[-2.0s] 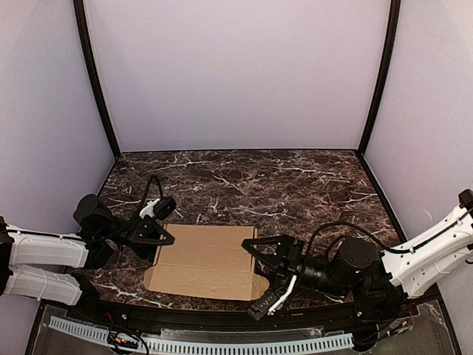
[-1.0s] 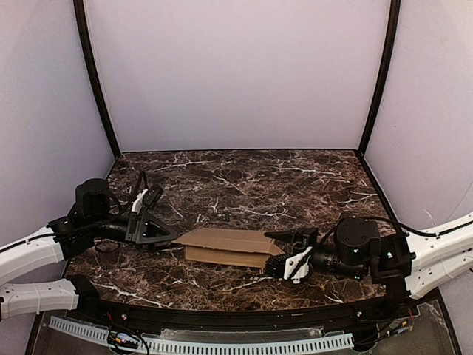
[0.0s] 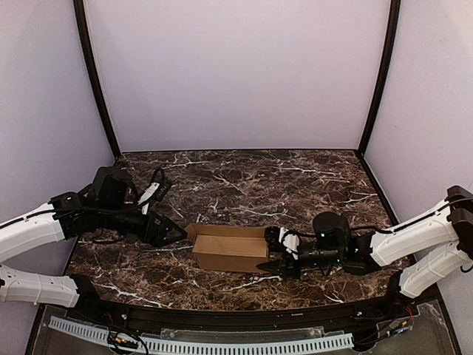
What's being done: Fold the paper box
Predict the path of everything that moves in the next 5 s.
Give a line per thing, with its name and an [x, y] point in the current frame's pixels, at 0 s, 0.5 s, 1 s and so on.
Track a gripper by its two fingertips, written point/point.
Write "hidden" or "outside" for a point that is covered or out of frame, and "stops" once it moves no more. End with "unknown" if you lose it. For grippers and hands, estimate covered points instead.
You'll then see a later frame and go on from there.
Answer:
brown cardboard box: [231, 248] [229, 247] [229, 249] [226, 247] [224, 246] [224, 248] [224, 251] [224, 252] stops
robot's left gripper: [172, 227]/[186, 235] [179, 231]/[188, 235] [186, 227]/[190, 230] [189, 229]/[190, 230] [190, 227]/[190, 227] [193, 231]/[193, 231] [192, 233]/[193, 233] [193, 234]/[193, 234] [191, 238]/[192, 238] [193, 239]/[194, 239] [193, 242]/[193, 242]
robot's right gripper: [258, 266]/[261, 250] [256, 265]/[259, 249] [255, 266]/[258, 250] [253, 265]/[256, 249] [245, 264]/[252, 249] [247, 267]/[255, 252] [246, 269]/[254, 255] stops

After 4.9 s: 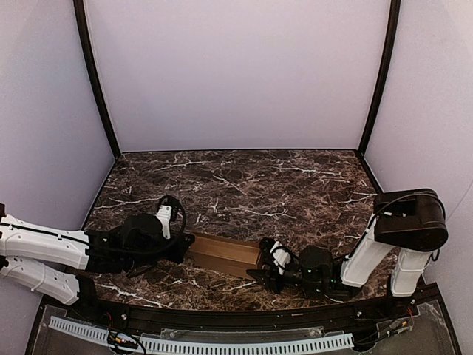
brown cardboard box: [224, 255] [223, 257] [226, 255] [227, 254] [229, 256] [231, 255] [233, 255] [234, 255] stops
robot's left gripper: [193, 241]/[193, 241] [191, 243]/[191, 243] [193, 245]/[193, 245] [191, 244]/[192, 244] [195, 243]/[196, 243] [197, 243]/[198, 243] [198, 246]/[199, 246] stops
robot's right gripper: [248, 270]/[256, 258] [247, 271]/[256, 258] [248, 269]/[258, 256] [251, 257]/[269, 237] [271, 257]/[289, 230] [270, 257]/[284, 240] [269, 247]/[276, 240] [272, 245]/[272, 245] [271, 250]/[271, 250] [270, 246]/[270, 246] [267, 245]/[268, 245]

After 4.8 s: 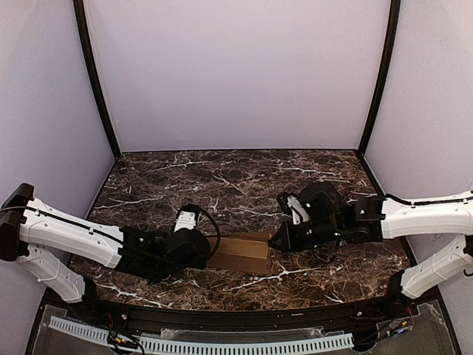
brown cardboard box: [236, 253] [236, 254] [237, 255] [238, 256] [241, 257] [244, 260] [246, 262] [249, 264] [251, 265] stops
robot's left gripper: [201, 246]/[202, 246] [202, 246]/[203, 246] [203, 246]/[204, 246] [204, 246]/[205, 246] [206, 247]/[206, 247] [208, 249]/[208, 249] [210, 250]/[210, 250] [213, 252]/[213, 252] stops
robot's right gripper: [269, 244]/[269, 244] [268, 245]/[268, 245] [270, 250]/[270, 250] [271, 251]/[272, 251] [271, 251]/[272, 251] [276, 254]/[276, 254] [279, 259]/[279, 259] [285, 262]/[285, 262] [285, 265]/[285, 265] [286, 267]/[287, 267] [287, 269]/[288, 269]

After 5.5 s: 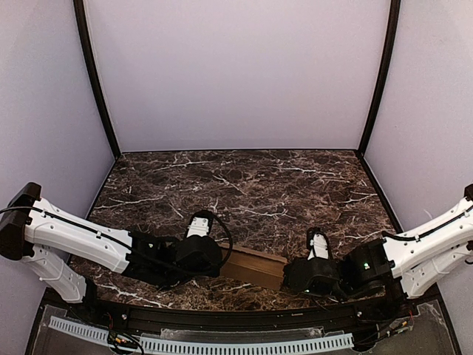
brown cardboard box: [252, 266] [252, 266] [253, 266] [252, 266] [250, 265] [248, 262] [241, 256] stops
robot's left gripper: [215, 252]/[216, 252] [217, 253]/[218, 253] [213, 252]/[214, 252] [213, 252]/[214, 252] [212, 252]/[213, 252] [211, 251]/[212, 251] [204, 249]/[204, 249] stops
robot's right gripper: [288, 273]/[288, 273] [291, 275]/[299, 276] [305, 268]/[318, 269] [286, 253]/[300, 252] [275, 261]/[288, 258] [278, 255]/[284, 255] [271, 247]/[272, 247] [265, 247]/[271, 247] [266, 244]/[272, 244] [271, 243]/[272, 243] [270, 244]/[271, 244]

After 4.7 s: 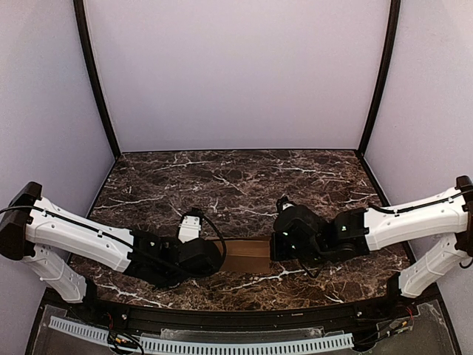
brown cardboard box: [239, 255] [239, 256] [239, 257] [242, 257] [244, 256] [245, 257] stops
robot's right gripper: [271, 243]/[271, 243] [270, 246]/[270, 246] [270, 248]/[270, 248] [273, 243]/[273, 243] [276, 245]/[276, 245] [276, 248]/[276, 248] [278, 252]/[278, 253] [279, 254]/[280, 254] stops

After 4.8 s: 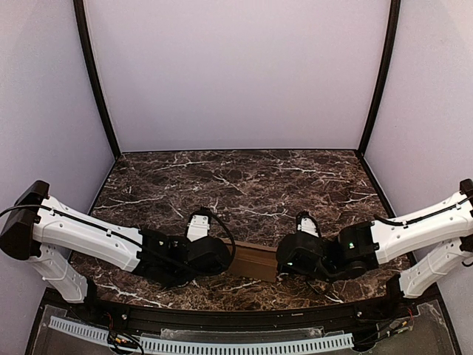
brown cardboard box: [247, 260] [244, 260] [242, 260] [241, 260] [240, 260] [240, 260] [242, 254] [242, 251] stops
robot's right gripper: [282, 256]/[283, 256] [279, 258]/[279, 258] [276, 258]/[277, 258] [273, 257]/[274, 257] [271, 257]/[271, 257] [265, 257]/[274, 258] [281, 245]/[295, 246] [279, 233]/[288, 231] [277, 221]/[282, 220] [273, 222]/[276, 221] [272, 225]/[272, 225]

